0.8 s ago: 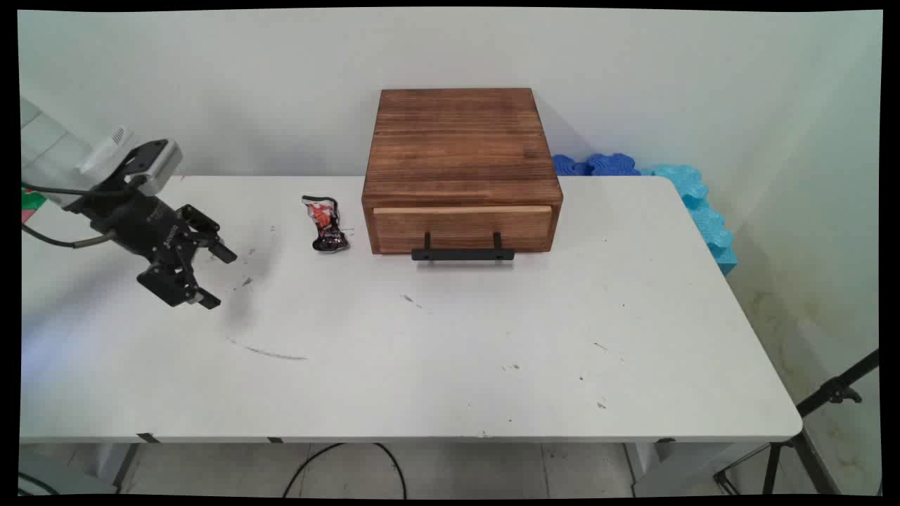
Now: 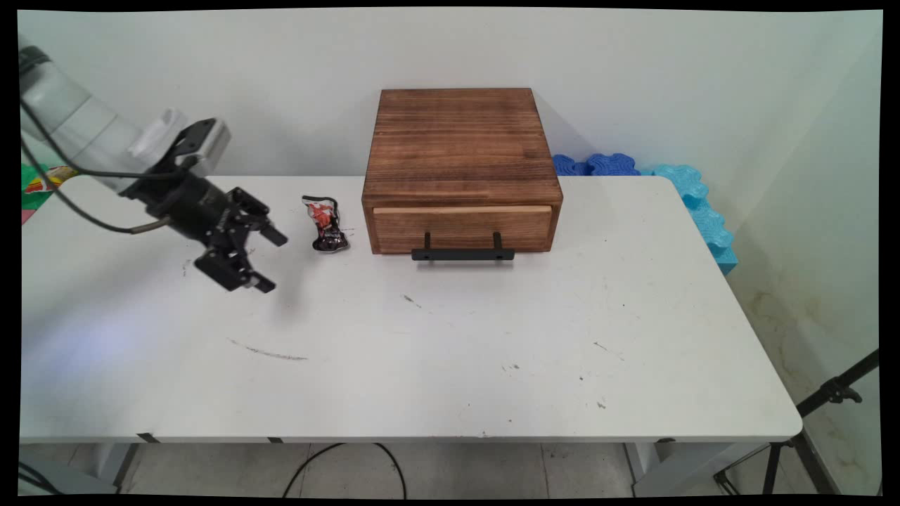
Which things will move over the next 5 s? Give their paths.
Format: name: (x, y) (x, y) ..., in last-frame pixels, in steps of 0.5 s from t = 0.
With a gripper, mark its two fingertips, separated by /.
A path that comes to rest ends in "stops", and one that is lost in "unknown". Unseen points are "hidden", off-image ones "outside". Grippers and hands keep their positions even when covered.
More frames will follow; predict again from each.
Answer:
wooden drawer with black handle: (460, 174) (460, 174) (460, 174) (460, 174) (460, 174) (460, 174) (460, 174) (460, 176) (461, 183) (462, 192) (464, 209)
black robot gripper: (284, 242)/(271, 288) (334, 226)/(325, 273) (380, 216)/(377, 265) (419, 215)/(420, 264) (439, 223)/(442, 272) (446, 232)/(449, 280) (454, 241)/(456, 287) (459, 252)/(463, 297) (462, 264)/(467, 312) (464, 278)/(470, 328) (464, 300)/(470, 353)

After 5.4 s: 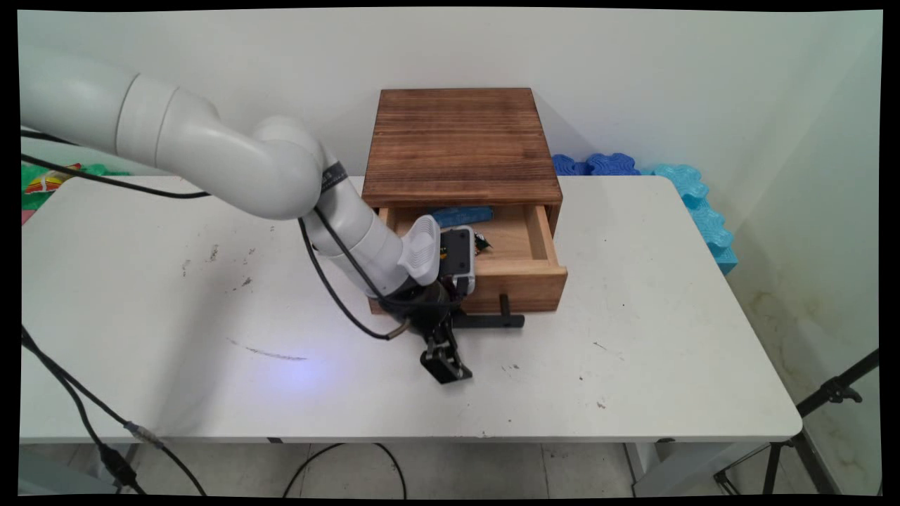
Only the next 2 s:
wooden drawer with black handle: (465, 222) (467, 240) (469, 257) (470, 271) (471, 280)
blue snack pack: (458, 209) (460, 225) (460, 240) (461, 252) (461, 261)
dark green and orange snack packet: (461, 246) (463, 265) (464, 282) (466, 296) (467, 308)
black robot gripper: (464, 319)/(470, 374) (464, 345)/(470, 406) (465, 368)/(470, 433) (467, 389)/(473, 456) (468, 403)/(474, 472)

